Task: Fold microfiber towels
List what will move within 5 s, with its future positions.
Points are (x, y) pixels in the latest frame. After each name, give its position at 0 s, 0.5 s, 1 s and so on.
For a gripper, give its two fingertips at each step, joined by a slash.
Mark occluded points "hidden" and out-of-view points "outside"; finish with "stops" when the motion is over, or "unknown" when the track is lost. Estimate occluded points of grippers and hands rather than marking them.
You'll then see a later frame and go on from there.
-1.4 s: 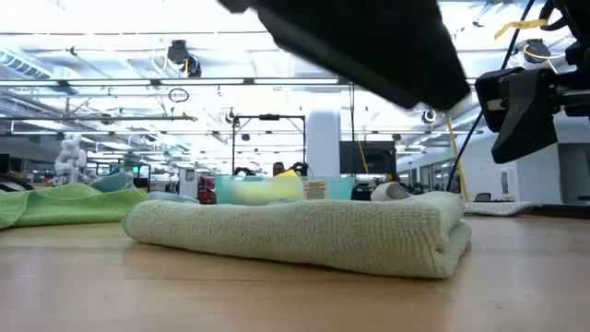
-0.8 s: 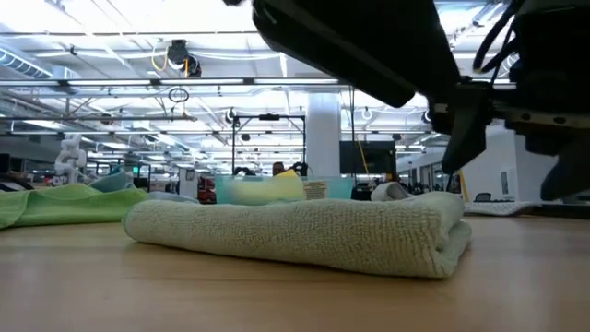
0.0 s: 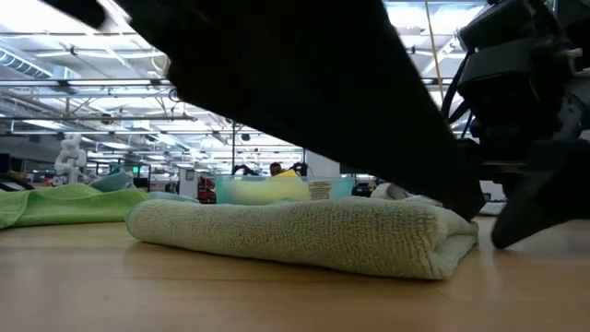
pale green microfiber towel: (312, 234) (330, 219) (348, 203) (349, 193) (339, 186) (342, 183) (343, 186) (346, 188) (345, 188) (345, 188) (337, 184)
robot's left gripper: (411, 169)/(453, 182) (321, 242)/(326, 285) (327, 96)/(346, 104) (343, 77)/(371, 81) (363, 144)/(417, 153) (366, 166)/(369, 167) (375, 182)/(376, 183) (380, 186)/(381, 186) (380, 187)/(383, 188) (384, 190)/(386, 190) (335, 149)/(360, 147)
robot's right gripper: (487, 261)/(451, 252) (467, 254)/(465, 254) (438, 189)/(437, 190) (394, 137)/(393, 139) (378, 138)/(378, 139) (394, 132)/(390, 137) (493, 122)/(434, 136) (502, 174)/(430, 147) (455, 186)/(422, 164) (451, 177)/(443, 172) (425, 147)/(423, 147)

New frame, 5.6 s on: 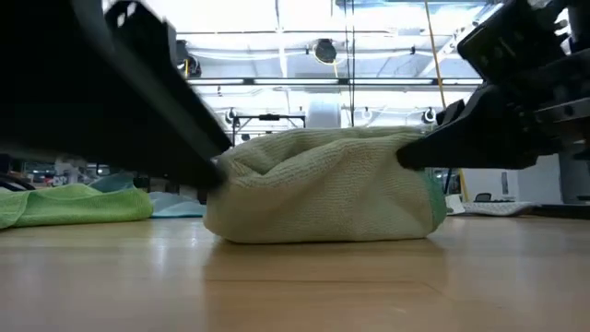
pale green microfiber towel: (324, 188) (322, 185) (338, 167) (362, 150) (359, 158) (355, 165) (371, 171) (394, 165) (399, 167) (384, 191) (371, 207)
robot's left gripper: (235, 147)/(230, 182) (252, 150)/(270, 188) (257, 135)/(259, 137) (259, 84)/(260, 83) (247, 107)/(247, 106) (253, 130)/(253, 129) (263, 9)/(262, 4) (259, 175)/(259, 175) outside (272, 145)/(272, 143) (261, 101)/(261, 99)
robot's right gripper: (392, 157)/(392, 157) (389, 161)/(389, 162) (413, 148)/(412, 149) (453, 114)/(451, 116) (449, 92)/(446, 95) (417, 140)/(415, 142) (553, 55)/(547, 61) (453, 169)/(451, 171) outside/(588, 99) (470, 177)/(468, 179) (482, 133)/(479, 136)

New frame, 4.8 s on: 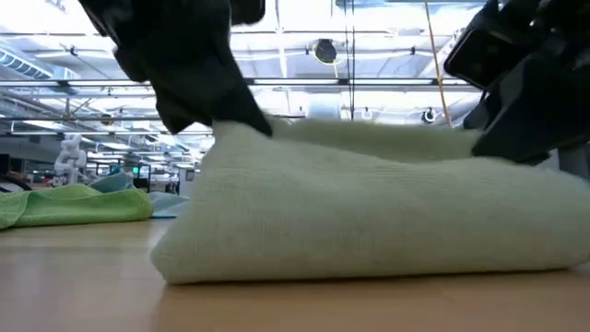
pale green microfiber towel: (376, 205) (364, 211) (355, 218) (352, 222) (351, 223) (351, 227) (357, 239) (353, 234) stops
robot's left gripper: (263, 141)/(263, 139) (237, 153)/(237, 150) (234, 175)/(236, 171) (228, 178)/(231, 169) (258, 95)/(269, 51) (295, 25)/outside (298, 209)/(309, 208) (330, 83)/(341, 68) (311, 219)/(321, 216) (366, 74)/(385, 55) (350, 119)/(380, 98)
robot's right gripper: (471, 155)/(469, 158) (442, 146)/(440, 148) (418, 177)/(414, 182) (410, 122)/(395, 141) (420, 18)/(399, 41) (340, 121)/(337, 124) (351, 215)/(351, 215) (347, 72)/(347, 72) (352, 214)/(351, 214) (440, 120)/(434, 123) (579, 109)/(535, 123)

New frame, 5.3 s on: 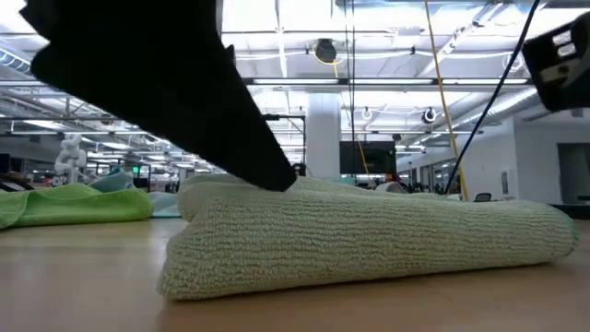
pale green microfiber towel: (352, 235) (352, 235) (353, 239) (348, 241) (348, 239) (346, 231) (339, 209) (326, 200) (318, 161) (307, 118) (281, 119)
robot's left gripper: (279, 171)/(287, 177) (292, 135)/(308, 124) (288, 199)/(303, 215) (271, 240)/(285, 260) (274, 245)/(284, 258) (280, 212)/(290, 220) (357, 10)/outside (335, 165)/(374, 202) (344, 193)/(348, 198) (317, 112)/(317, 114) (290, 115)/(290, 116)
robot's right gripper: outside/(560, 88) outside/(549, 99) outside/(487, 211) outside/(461, 198) (506, 269)/(419, 211) (457, 274)/(441, 261) (401, 210)/(398, 210) (388, 195)/(386, 198) (386, 171)/(383, 177) (433, 99)/(423, 108) (426, 114)/(419, 117)

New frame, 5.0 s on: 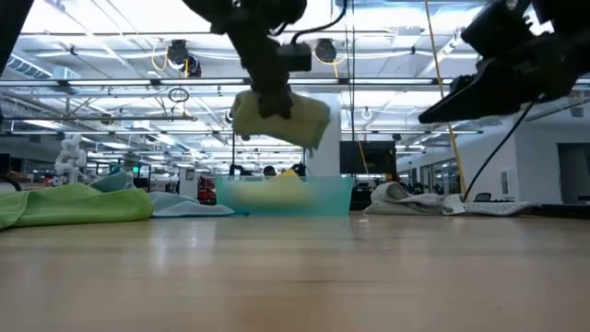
pale green microfiber towel: (281, 119) (276, 145) (275, 155) (271, 158) (270, 160) (269, 162) (265, 163) (271, 163) (271, 169) (270, 174) (271, 178)
robot's left gripper: (290, 115)/(290, 116) (283, 139)/(284, 140) (282, 148)/(283, 149) (282, 148)/(282, 150) (276, 156)/(276, 157) (279, 154)/(279, 156) (274, 158)/(274, 161) (279, 158)/(279, 160) (276, 164)/(276, 167) (275, 156)/(278, 169) (272, 150)/(279, 152)
robot's right gripper: (426, 114)/(419, 117) (392, 104)/(396, 109) (335, 106)/(340, 112) (307, 143)/(314, 137) (306, 139)/(313, 133) (299, 159)/(304, 154) (304, 150)/(310, 145) (294, 157)/(299, 153) (296, 163)/(296, 162) (298, 168)/(298, 168) (297, 169)/(298, 169)

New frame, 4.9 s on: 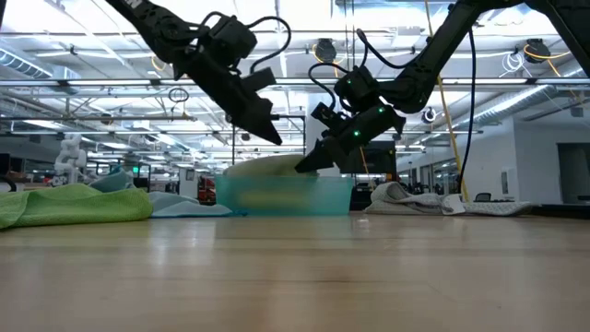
pale green microfiber towel: (271, 177) (271, 185) (271, 187) stops
robot's left gripper: (274, 141)/(281, 144) (259, 183)/(262, 184) (284, 139)/(287, 138) (279, 174)/(280, 176) (260, 197)/(263, 198) (262, 167)/(264, 168) (238, 130)/(240, 131) (191, 129)/(193, 129) (123, 150)/(128, 152) (36, 177)/(64, 191) outside/(25, 217)
robot's right gripper: (298, 169)/(298, 169) (309, 163)/(310, 163) (349, 121)/(347, 125) (370, 129)/(368, 131) (370, 128)/(367, 130) (371, 129)/(368, 131) (385, 144)/(380, 148) (401, 139)/(391, 148) (436, 154)/(422, 163) (439, 136)/(422, 148) (441, 140)/(422, 148)

